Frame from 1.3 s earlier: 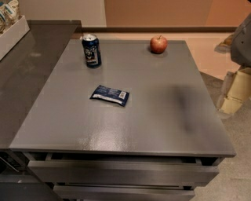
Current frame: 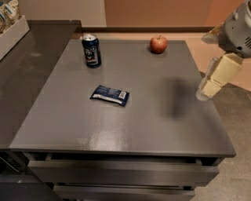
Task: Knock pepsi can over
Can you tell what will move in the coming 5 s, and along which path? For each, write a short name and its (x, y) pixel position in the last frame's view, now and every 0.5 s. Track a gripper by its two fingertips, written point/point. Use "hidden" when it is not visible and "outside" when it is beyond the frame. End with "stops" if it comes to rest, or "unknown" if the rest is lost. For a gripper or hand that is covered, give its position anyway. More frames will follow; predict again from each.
robot gripper: (201, 97)/(204, 39) (175, 82)/(186, 28) (150, 67)/(169, 18) (130, 55)/(154, 17) (113, 48)/(137, 19) (99, 44)/(115, 26) (93, 46)/(100, 31) (86, 50)/(93, 36) (82, 53)/(89, 38) (81, 54)/(87, 39) (83, 56)/(88, 43)

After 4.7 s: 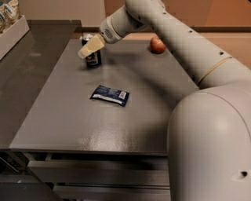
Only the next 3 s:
blue Pepsi can: (92, 51) (92, 50) (92, 48) (101, 45) (112, 48) (122, 52) (130, 54)
robot gripper: (80, 55)/(87, 40) (84, 55)/(88, 44) (87, 51)/(90, 45) (96, 49)/(99, 42) (106, 51)/(109, 44) (116, 55)/(119, 48) (124, 58)/(127, 51)

